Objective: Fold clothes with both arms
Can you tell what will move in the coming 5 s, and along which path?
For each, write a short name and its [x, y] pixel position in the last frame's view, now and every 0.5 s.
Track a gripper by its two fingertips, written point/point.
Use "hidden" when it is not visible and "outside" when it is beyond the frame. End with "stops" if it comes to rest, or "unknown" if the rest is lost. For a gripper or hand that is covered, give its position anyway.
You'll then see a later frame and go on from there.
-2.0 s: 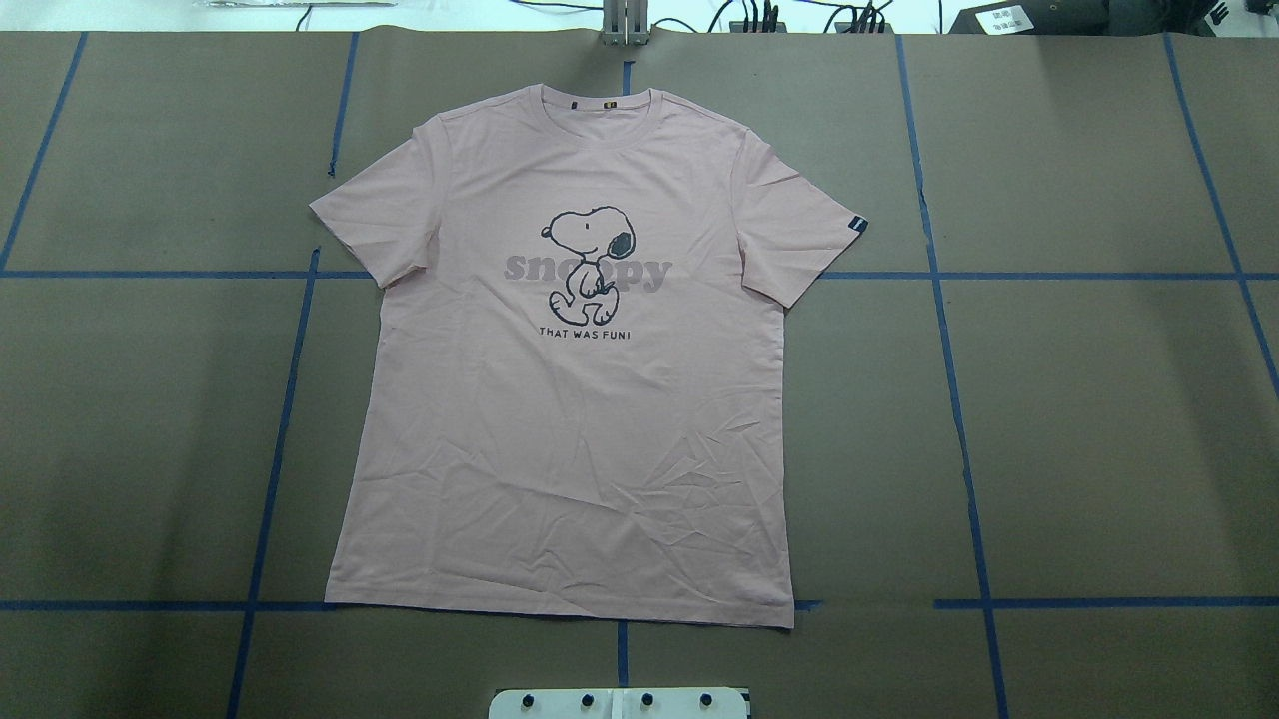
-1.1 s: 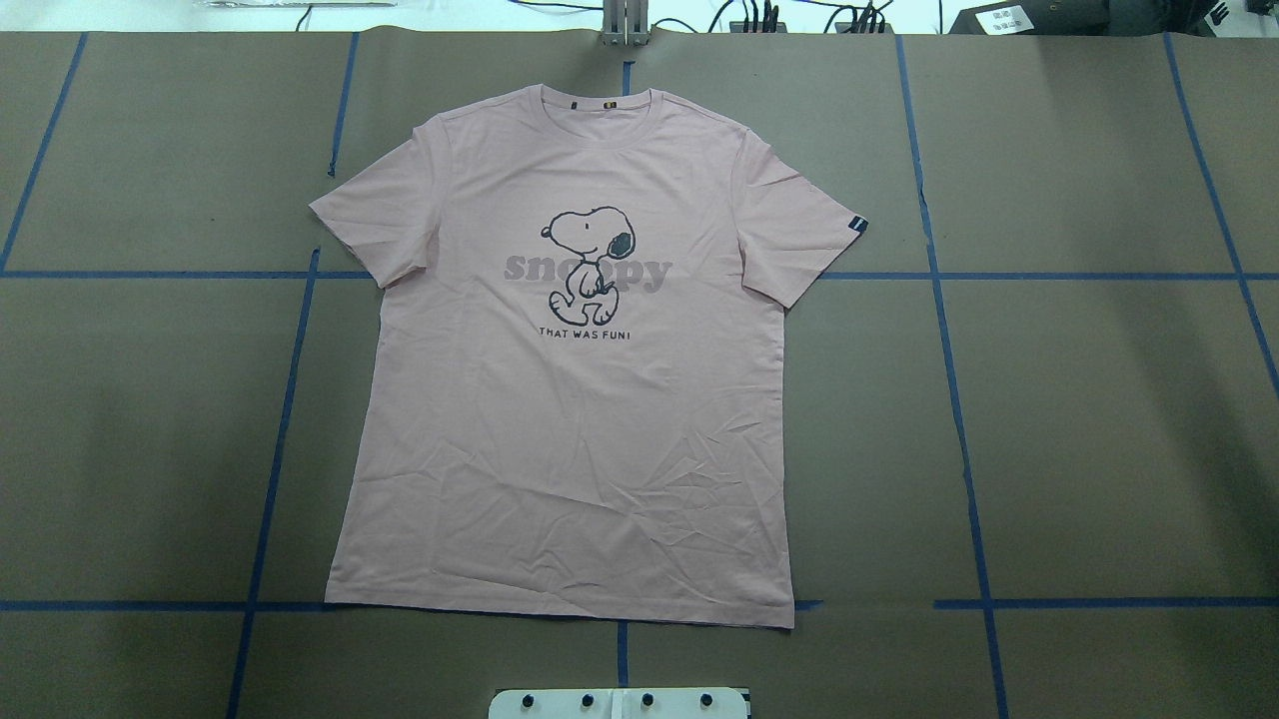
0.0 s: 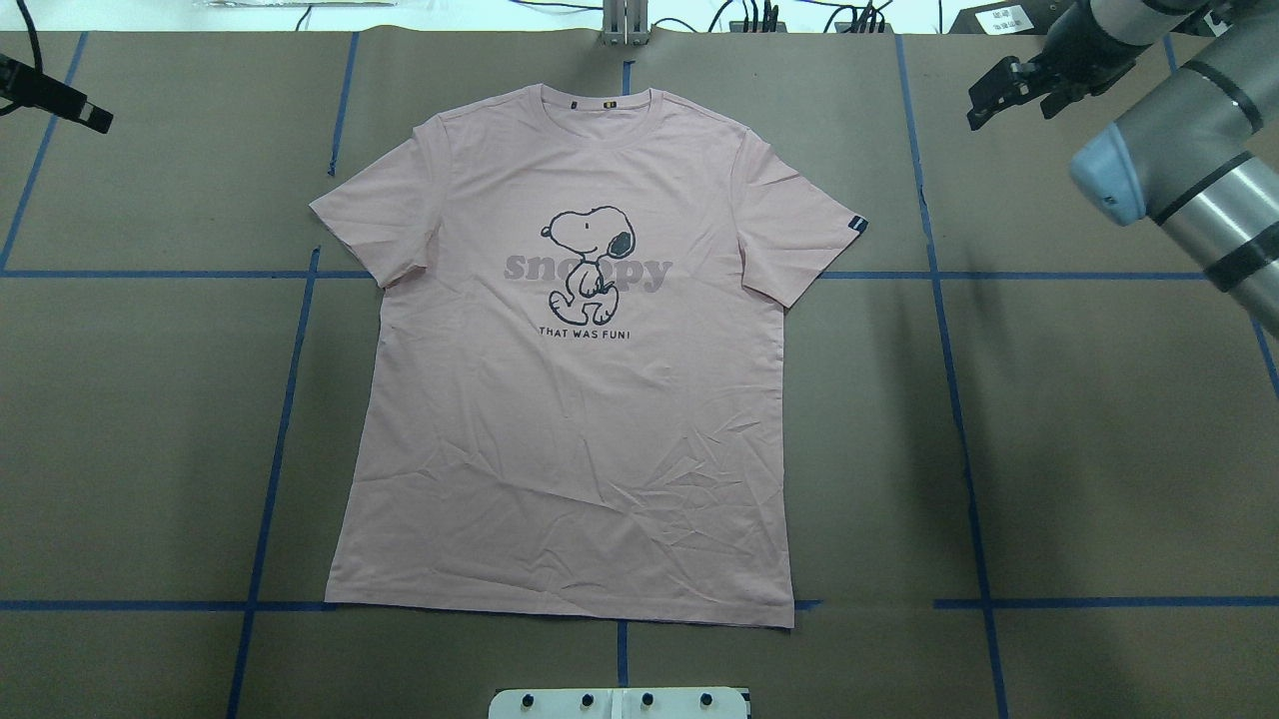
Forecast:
robot's left gripper: [48, 100]/[108, 125] [105, 98]/[172, 117] [117, 97]/[186, 114] [119, 95]/[188, 113] [119, 96]/[187, 113] [120, 96]/[188, 114] [120, 96]/[188, 114] [120, 96]/[188, 114] [121, 95]/[190, 111] [134, 98]/[202, 111] [200, 134]/[266, 142]
robot's right gripper: [973, 126]/[1041, 116] [864, 168]/[928, 169] [830, 203]/[893, 204] [831, 217]/[892, 217] [837, 220]/[887, 220] [844, 219]/[866, 219] [827, 207]/[829, 207] [746, 174]/[748, 174] [682, 156]/[684, 156] [667, 153]/[682, 153] [644, 165]/[704, 171]

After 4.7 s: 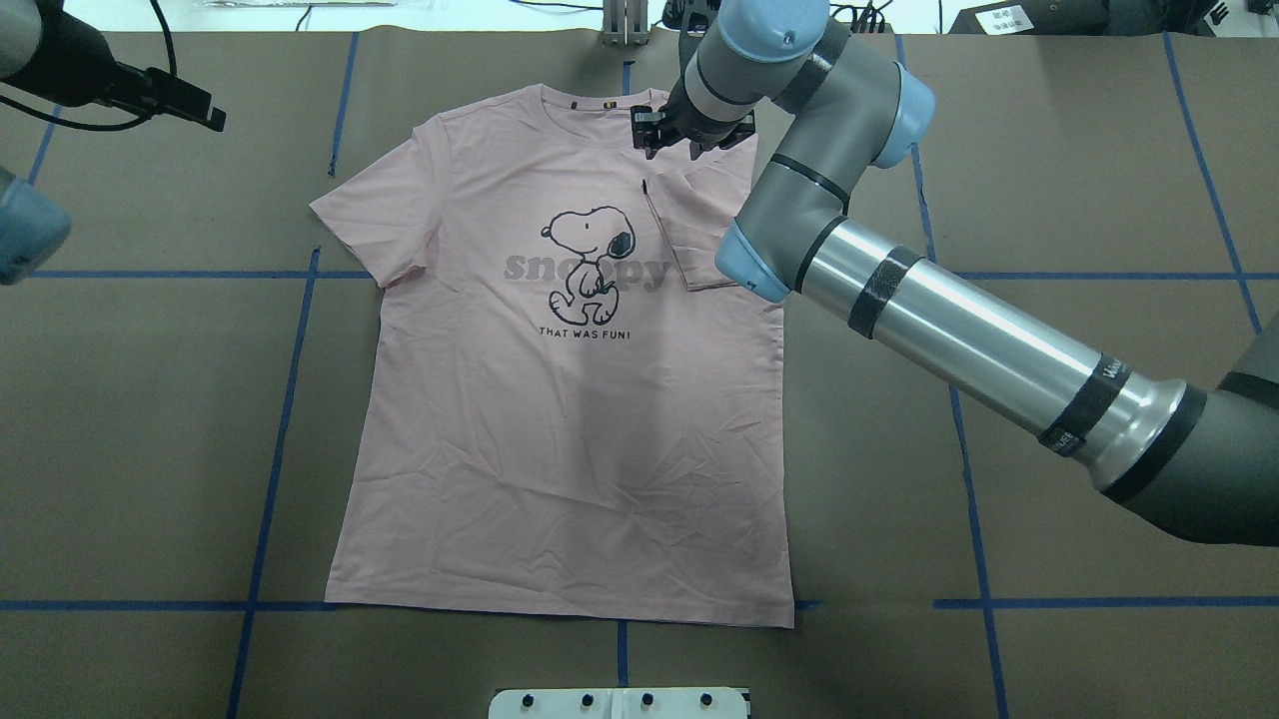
robot's left gripper: [159, 112]/[225, 124] [234, 163]/[303, 165] [263, 183]/[332, 181] [286, 197]/[349, 197] [296, 200]/[346, 200] [311, 200]/[338, 200] [332, 197]/[332, 197] [385, 179]/[385, 179] [493, 168]/[494, 168] [513, 164]/[514, 164] [521, 161]/[522, 161]
robot's right gripper: [651, 154]/[692, 154] [660, 187]/[732, 196] [730, 196]/[806, 198] [754, 197]/[830, 196] stops

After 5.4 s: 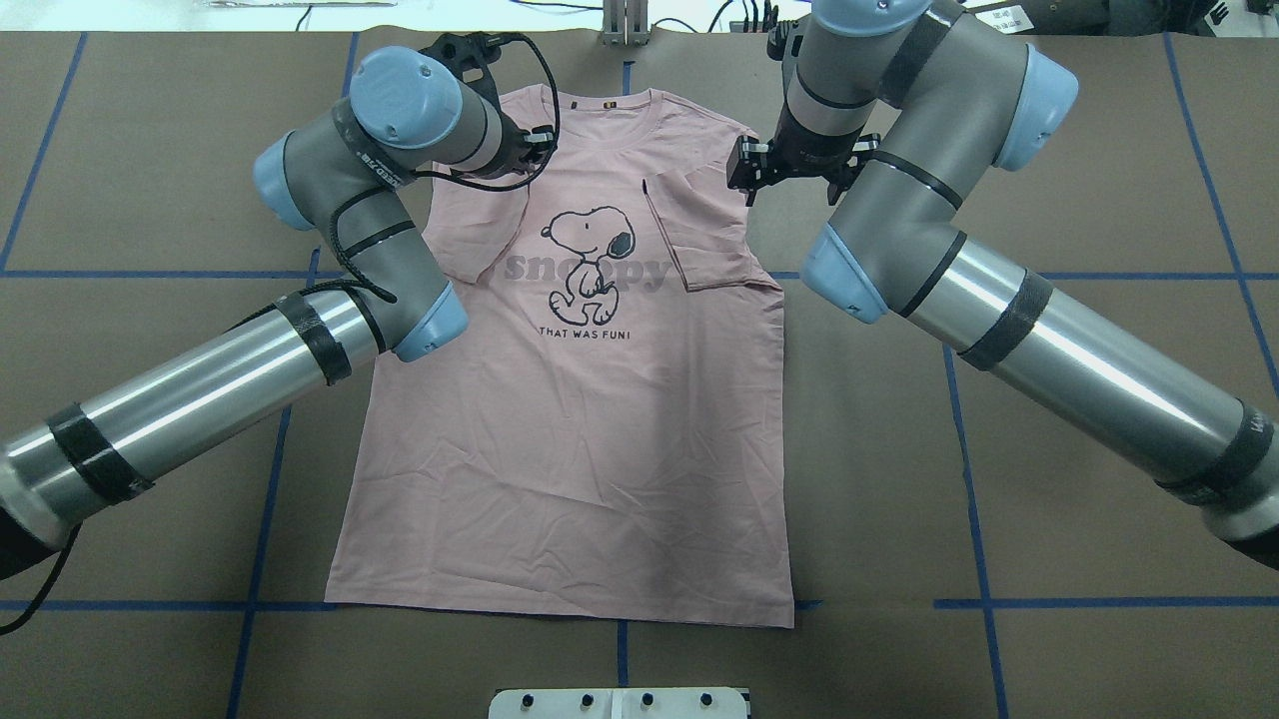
robot's left gripper: [525, 166]/[532, 164] [517, 177]/[575, 158] [475, 216]/[540, 198] [376, 259]/[450, 250] [341, 270]/[416, 267] [341, 270]/[415, 267] [341, 271]/[416, 268] [341, 270]/[416, 268] [342, 270]/[417, 267] [344, 269]/[419, 266] [330, 279]/[405, 275]
robot's right gripper: [752, 201]/[827, 200] [756, 207]/[831, 206] [764, 302]/[841, 308] [756, 449]/[836, 465] [742, 552]/[822, 569] [746, 579]/[826, 594] [748, 598]/[827, 611] [754, 602]/[827, 614] [769, 612]/[806, 618] [785, 616]/[787, 617] [778, 602]/[780, 602]

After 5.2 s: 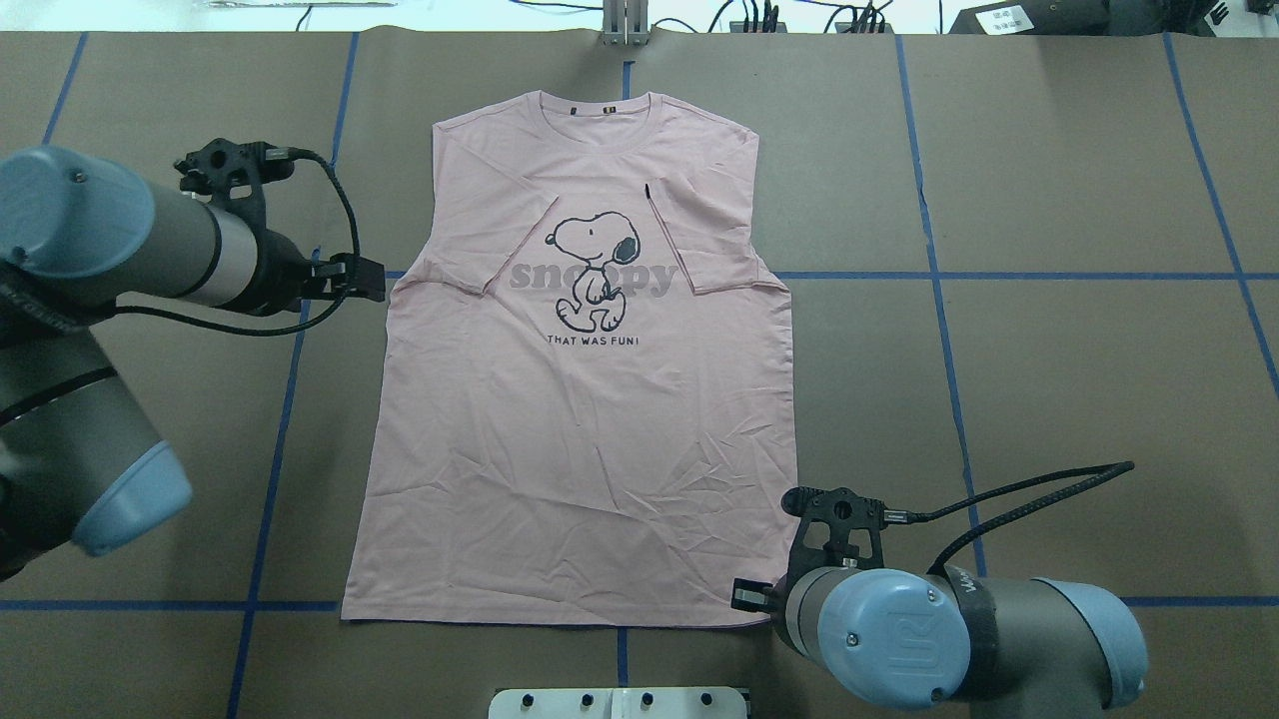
pink Snoopy T-shirt: [583, 372] [583, 372] [583, 372] [583, 372] [583, 372] [583, 372] [583, 372] [583, 372] [590, 398] [601, 437] [611, 476]
robot's left gripper: [308, 303]/[383, 294] [309, 444]/[385, 423] [334, 549]/[408, 523] [330, 580]/[404, 554] [331, 588]/[399, 565] [338, 589]/[394, 570] [353, 588]/[383, 578] [354, 596]/[374, 589] [367, 594]/[368, 594] [369, 617]/[371, 617] outside
robot's right gripper: [779, 598]/[780, 598] [779, 579]/[780, 579] [777, 575]/[778, 575] [775, 576]/[776, 576] [775, 575]/[777, 576] [776, 573]/[778, 574] [778, 570]/[779, 570] [779, 570]/[780, 570] [779, 572]/[781, 572] [829, 610]/[830, 610] outside

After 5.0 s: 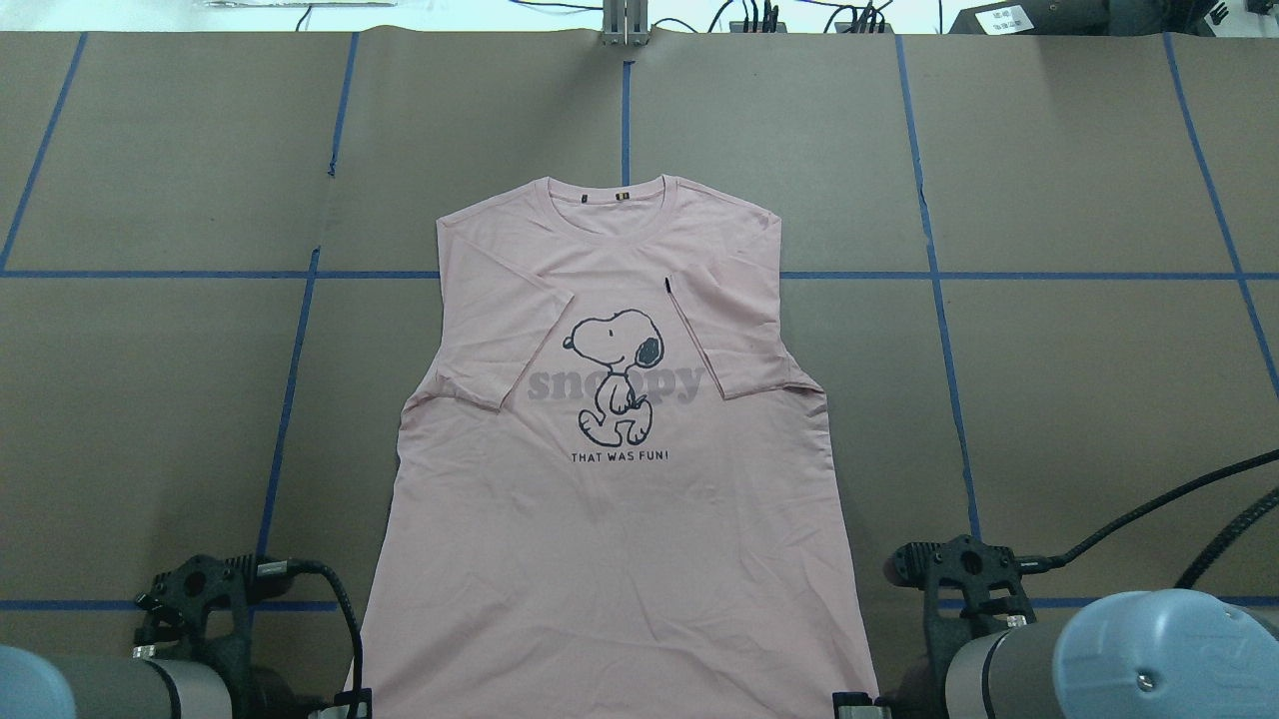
pink Snoopy T-shirt: [611, 477] [606, 441] [612, 383] [611, 363] [611, 350] [613, 342] stops
robot's left gripper: outside [364, 643]/[365, 643] [365, 409]/[367, 409] [372, 312]/[374, 312] [380, 289]/[381, 289] [394, 279]/[396, 279] [400, 273]/[402, 273] [385, 251]/[417, 247] [370, 232]/[441, 221] [374, 227]/[449, 213] [377, 230]/[451, 214]
robot's right gripper: outside [828, 562]/[830, 562] [828, 348]/[829, 347] [817, 256]/[818, 256] [791, 214]/[793, 214] [781, 203]/[782, 203] [780, 198]/[781, 198] [759, 196]/[797, 193] [752, 224]/[820, 227] [786, 326]/[855, 340] [791, 374]/[861, 389]

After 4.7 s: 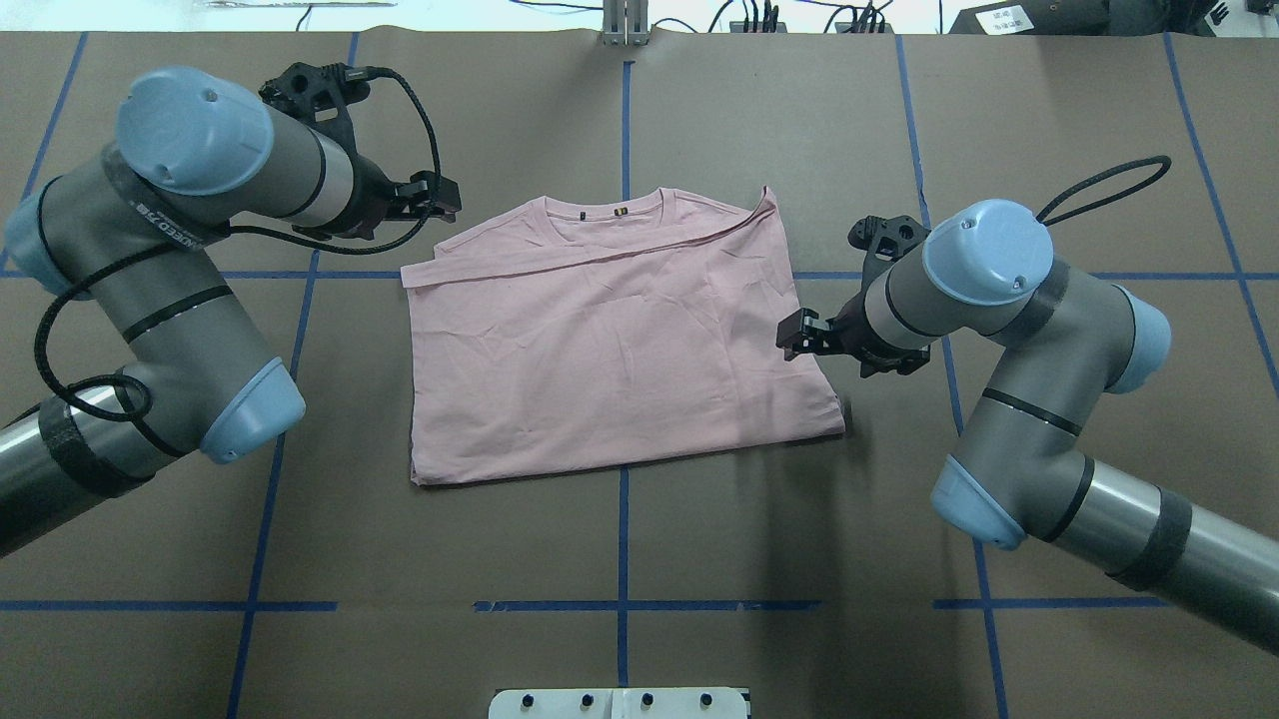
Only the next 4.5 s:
pink Snoopy T-shirt: [614, 337] [614, 337] [614, 337] [617, 341] [640, 365] [704, 436] [711, 453] [718, 471] [721, 481] [721, 481]
robot's left gripper: [376, 229]/[450, 214] [378, 231]/[452, 215] [378, 231]/[452, 215] [377, 232]/[451, 215] [379, 230]/[453, 214] [382, 227]/[457, 210] [388, 234]/[463, 218] [422, 337]/[496, 309] [457, 475]/[524, 438] [460, 508]/[521, 473]
robot's right gripper: [790, 354]/[860, 369] [790, 387]/[859, 402] [794, 401]/[853, 414] [823, 416]/[833, 418] [852, 463]/[853, 463] [897, 617]/[898, 617] [866, 657]/[897, 660] [819, 466]/[897, 487] [814, 373]/[889, 399] [816, 363]/[891, 390]

